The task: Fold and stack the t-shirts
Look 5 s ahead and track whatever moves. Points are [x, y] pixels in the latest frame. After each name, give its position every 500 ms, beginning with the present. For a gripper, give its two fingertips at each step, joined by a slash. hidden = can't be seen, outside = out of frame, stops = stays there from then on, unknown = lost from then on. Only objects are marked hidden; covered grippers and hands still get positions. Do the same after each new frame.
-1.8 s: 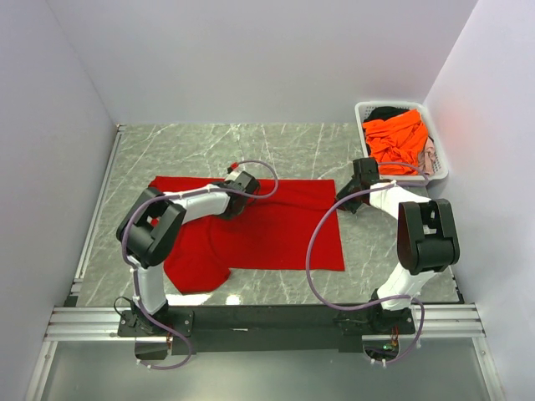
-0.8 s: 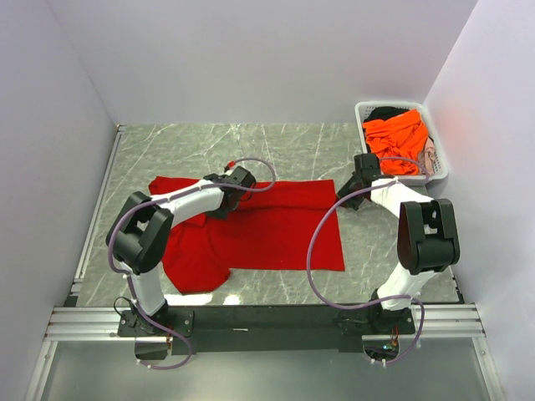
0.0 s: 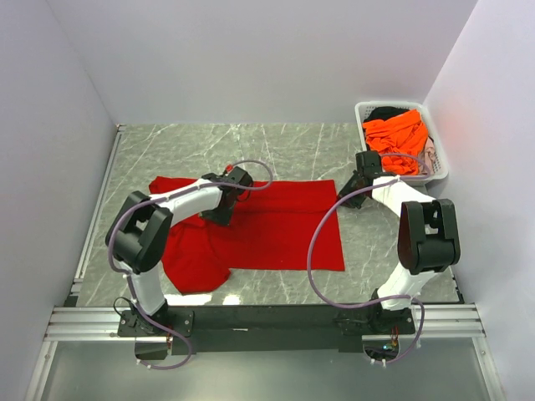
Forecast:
red t-shirt: [242, 229] [242, 229] [242, 229] [240, 227] [238, 226] [237, 225] [237, 225] [241, 208] [243, 201] stops
robot's left gripper: [205, 219]/[216, 223] [177, 188]/[190, 185] [155, 188]/[168, 181] [159, 192]/[163, 190] [154, 179]/[154, 179] [140, 178]/[155, 169] [174, 205]/[189, 198] [184, 191]/[197, 183] [179, 190]/[196, 180] [153, 230]/[165, 220] [160, 231]/[165, 226]
robot's right gripper: [338, 201]/[341, 203] [338, 183]/[343, 187] [323, 187]/[328, 191] [320, 189]/[325, 193] [319, 186]/[324, 190] [317, 181]/[322, 184] [300, 196]/[305, 200] [297, 179]/[302, 183] [314, 177]/[320, 181] [324, 204]/[329, 207] [326, 212]/[331, 215]

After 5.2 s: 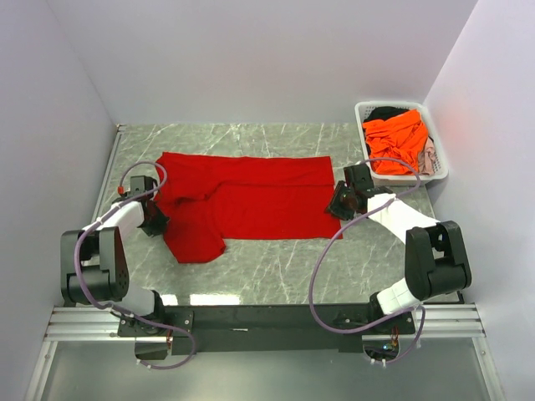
robot's left gripper: [162, 231]/[162, 231] [154, 235]/[154, 235] [152, 236]/[153, 235] [155, 237]/[155, 237] [155, 237]/[155, 237] [152, 236]/[152, 236] [151, 229]/[151, 229] [150, 213]/[150, 213] [154, 204]/[154, 204] [155, 193]/[155, 193] [157, 196]/[157, 196]
robot's right gripper: [326, 211]/[331, 214] [328, 211]/[333, 214] [333, 216]/[338, 218] [339, 226]/[346, 229] [338, 232]/[345, 235] [344, 234]/[344, 234] [352, 232]/[352, 232] [349, 214]/[349, 214] [344, 198]/[344, 198] [345, 201]/[345, 201] [342, 198]/[342, 198]

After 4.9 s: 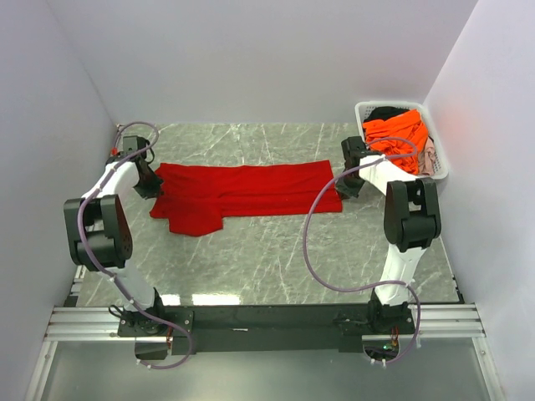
robot's left gripper: [157, 195]/[157, 195] [157, 196]/[157, 196] [155, 200]/[158, 197] [143, 203]/[162, 186] [171, 238]/[185, 227] [183, 222]/[183, 222] [187, 169]/[187, 169] [176, 173]/[194, 161] [148, 205]/[169, 188] [149, 219]/[170, 203] [148, 218]/[170, 203]
robot's right gripper: [342, 198]/[342, 198] [341, 196]/[341, 196] [338, 193]/[339, 194] [335, 178]/[347, 185] [325, 205]/[337, 210] [322, 211]/[335, 216] [322, 210]/[334, 215] [318, 198]/[329, 202] [309, 206]/[310, 206] [304, 193]/[305, 193] [294, 190]/[306, 191]

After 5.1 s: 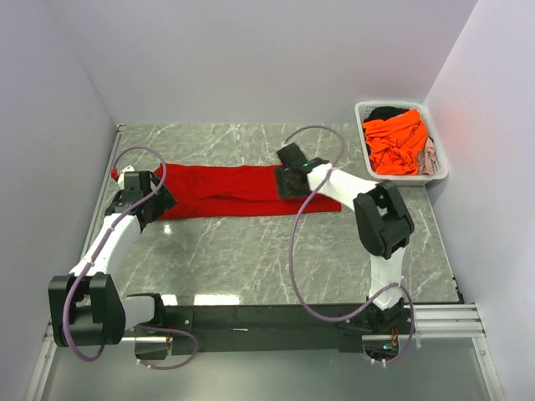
red t-shirt: [244, 190] [244, 190] [244, 190] [244, 190] [244, 190] [244, 190] [244, 190] [244, 190] [245, 193] [246, 201] [248, 207]
robot's left gripper: [148, 218]/[170, 202] [147, 218]/[170, 202] [147, 218]/[169, 202] [147, 218]/[169, 202] [149, 223]/[168, 205] [148, 225]/[163, 206] [149, 225]/[161, 205] [152, 223]/[161, 207] [157, 220]/[157, 220] [146, 231]/[146, 231] [137, 248]/[148, 225]
robot's right gripper: [284, 197]/[301, 194] [276, 201]/[292, 192] [277, 195]/[293, 185] [292, 169]/[308, 163] [306, 190]/[320, 191] [317, 207]/[328, 213] [329, 204]/[338, 215] [331, 201]/[337, 210] [336, 206]/[336, 206] [346, 210]/[346, 210] [347, 212]/[356, 221]

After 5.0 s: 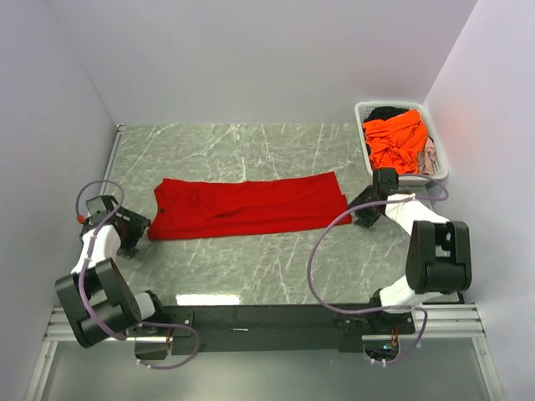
robot's left gripper: [138, 249]/[149, 227] [170, 211]/[187, 190] [199, 214]/[215, 196] [209, 197]/[224, 179] [215, 183]/[230, 166] [201, 197]/[216, 179] [199, 173]/[215, 157] [172, 202]/[189, 186] [161, 221]/[174, 204] [159, 188]/[174, 170] [172, 168]/[193, 156]
robot's right gripper: [347, 213]/[355, 221] [330, 207]/[346, 215] [325, 206]/[341, 212] [326, 207]/[342, 213] [315, 211]/[328, 214] [310, 213]/[322, 215] [308, 214]/[320, 216] [299, 211]/[307, 213] [307, 219]/[314, 222] [280, 252]/[289, 251] [282, 238]/[288, 236]

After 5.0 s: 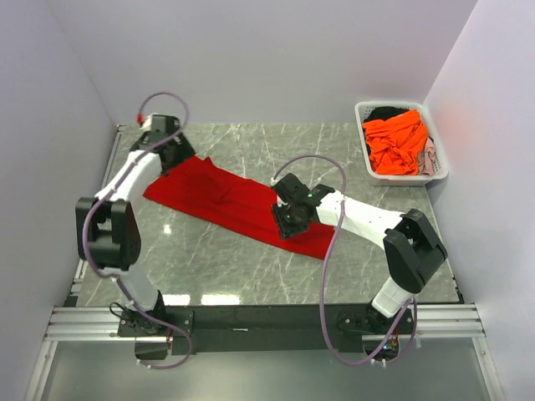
red t-shirt: [242, 206] [242, 206] [242, 206] [244, 217] [236, 220] [240, 217] stops
robot's left gripper: [168, 168]/[189, 156] [196, 217]/[217, 208] [202, 197]/[221, 189] [208, 191]/[229, 185] [232, 172]/[255, 175] [226, 143]/[250, 140] [205, 153]/[218, 148] [212, 162]/[221, 160] [203, 158]/[217, 157] [195, 159]/[217, 155] [213, 205]/[225, 200]
robot's right gripper: [282, 238]/[288, 236] [274, 223]/[280, 220] [284, 234]/[289, 231] [265, 256]/[271, 251] [222, 281]/[227, 276] [252, 239]/[258, 235] [262, 243]/[267, 241] [266, 263]/[270, 261] [270, 272]/[274, 271] [264, 252]/[269, 250] [265, 252]/[270, 251]

